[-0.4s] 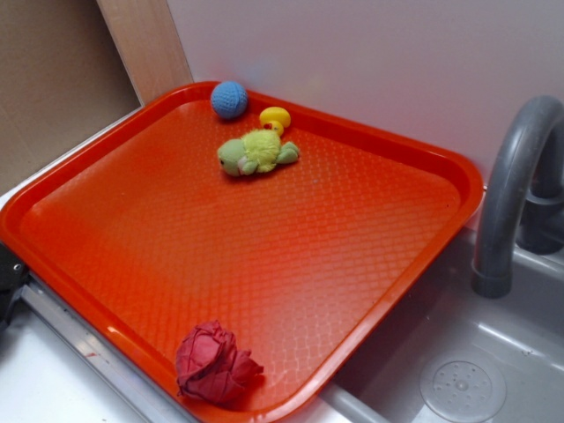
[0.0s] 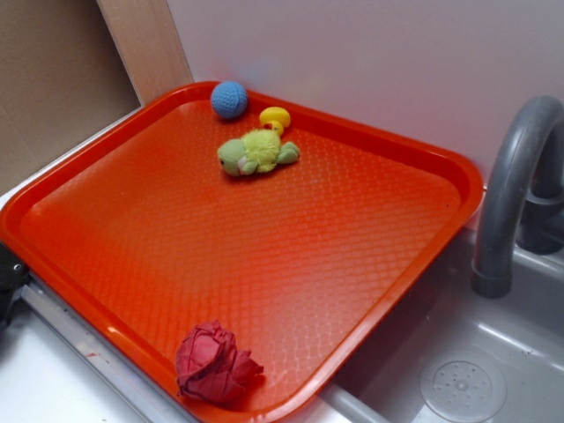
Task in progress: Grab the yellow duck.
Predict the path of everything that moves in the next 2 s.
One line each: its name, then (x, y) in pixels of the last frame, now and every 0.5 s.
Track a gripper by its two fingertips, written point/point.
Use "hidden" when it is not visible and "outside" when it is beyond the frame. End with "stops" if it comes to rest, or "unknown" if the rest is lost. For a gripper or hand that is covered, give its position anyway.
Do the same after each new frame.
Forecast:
black robot gripper: outside outside (170, 84)/(219, 91) (193, 96)/(243, 106) (232, 117)/(284, 131)

